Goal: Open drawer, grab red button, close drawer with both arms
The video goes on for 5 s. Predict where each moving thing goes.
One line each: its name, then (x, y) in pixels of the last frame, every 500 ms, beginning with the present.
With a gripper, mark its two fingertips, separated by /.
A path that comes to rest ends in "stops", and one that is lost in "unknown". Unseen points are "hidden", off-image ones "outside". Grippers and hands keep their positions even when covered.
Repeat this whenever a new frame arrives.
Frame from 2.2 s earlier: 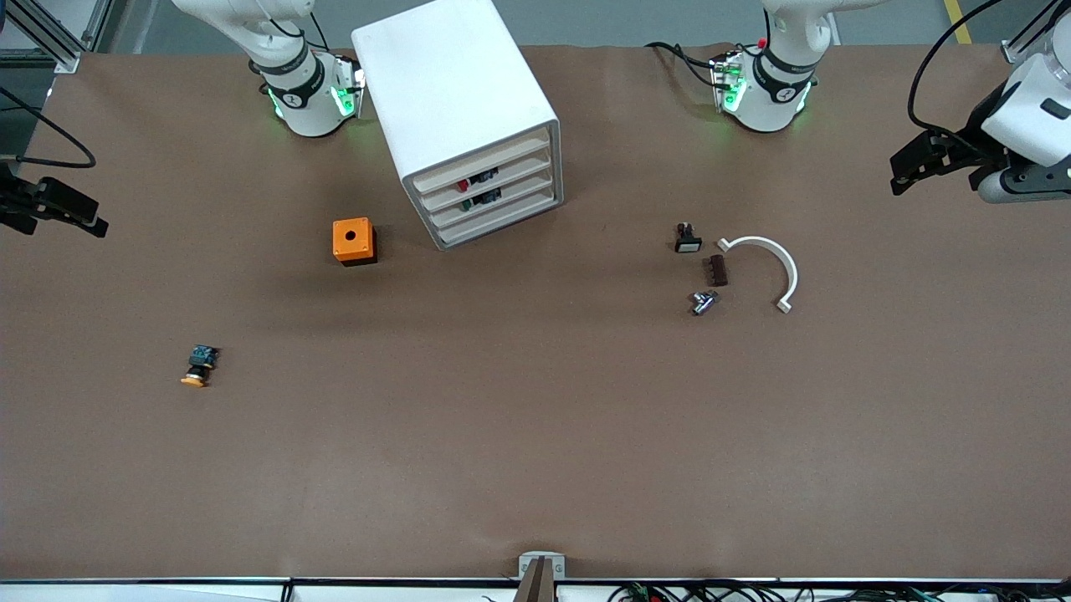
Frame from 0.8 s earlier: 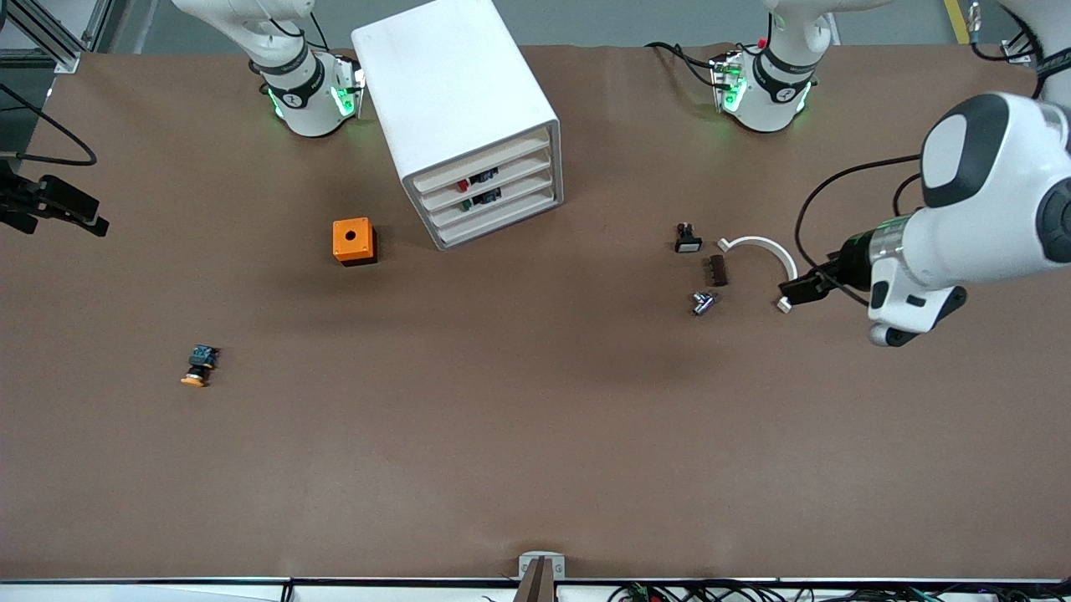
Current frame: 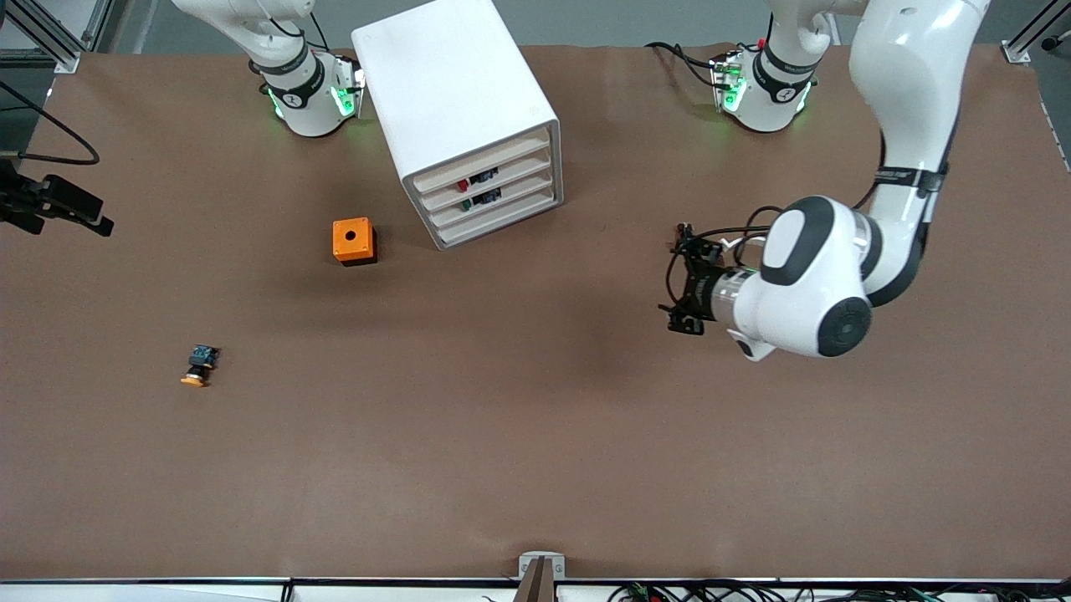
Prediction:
red push button: (479, 177) (479, 177) (479, 177) (479, 177) (480, 183) (488, 201) (499, 222) (509, 242) stops
white drawer: (472, 149) (472, 149) (472, 149) (472, 149) (473, 154) (481, 172) (491, 192) (500, 212) stops
robot's left gripper: (661, 304)/(672, 253) (583, 265)/(580, 224) (535, 216)/(527, 195) (518, 191)/(511, 172) (513, 181)/(512, 176) (543, 234)/(542, 229) (549, 258)/(545, 233) (615, 330)/(604, 289) (653, 353)/(653, 300) (641, 342)/(668, 297) (592, 327)/(630, 295)
robot's right gripper: (45, 228)/(109, 230) (41, 228)/(106, 230) (40, 228)/(105, 230) (40, 225)/(105, 227) (69, 259)/(130, 262) (102, 266)/(155, 285) (232, 249)/(273, 283) (373, 234)/(408, 271) (448, 237)/(477, 275) (473, 233)/(498, 271) (488, 225)/(512, 259)

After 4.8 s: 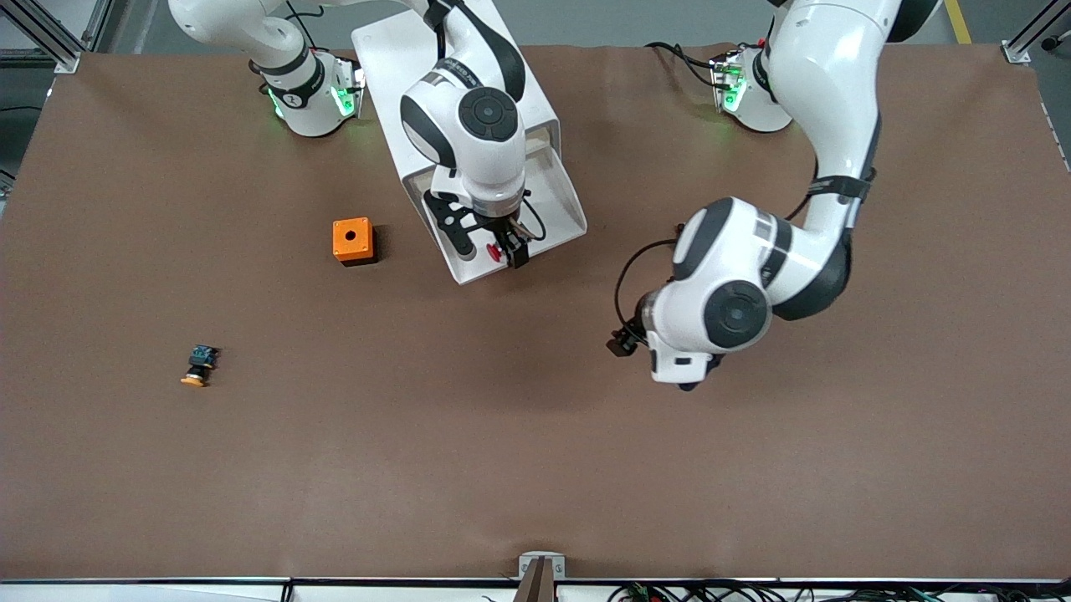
red push button: (509, 242) (509, 242) (504, 244) (448, 264) (297, 310) (241, 344) (243, 357) (263, 361) stops
white drawer: (500, 212) (500, 212) (500, 212) (500, 212) (494, 201) (479, 165) (473, 150) stops
robot's left gripper: (616, 335)/(651, 298) (576, 329)/(615, 300) (558, 316)/(597, 289) (534, 299)/(572, 272) (510, 266)/(548, 242) (489, 236)/(526, 211) (476, 214)/(512, 188) (505, 257)/(540, 229) (638, 331)/(680, 297) (769, 308)/(822, 276) (878, 257)/(941, 233)
robot's right gripper: (485, 223)/(511, 261) (495, 237)/(507, 255) (498, 241)/(507, 254) (442, 258)/(455, 269) (282, 315)/(300, 321) (209, 358)/(226, 359) (236, 365)/(252, 366) (250, 367)/(265, 369) (236, 366)/(269, 369) (199, 349)/(245, 353) (128, 291)/(184, 298)

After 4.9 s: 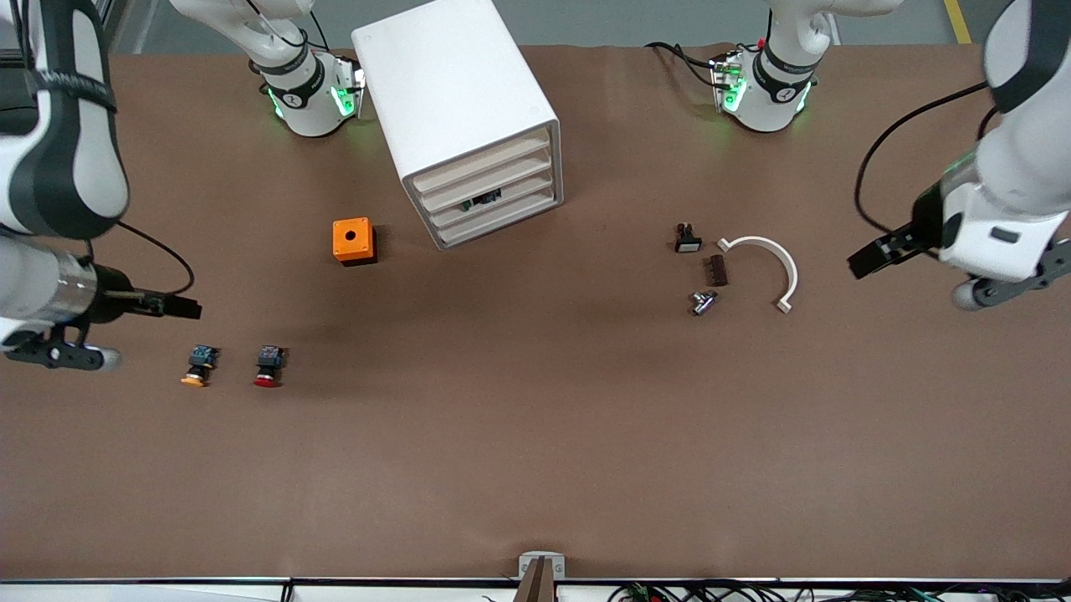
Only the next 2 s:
robot's left gripper: (855, 273)/(915, 245) (897, 216)/(966, 200) (897, 190)/(968, 178) (880, 187)/(950, 179) (877, 182)/(947, 173)
robot's right gripper: (145, 306)/(198, 313) (98, 264)/(157, 272) (67, 249)/(131, 258) (62, 246)/(126, 256) (41, 216)/(103, 227)

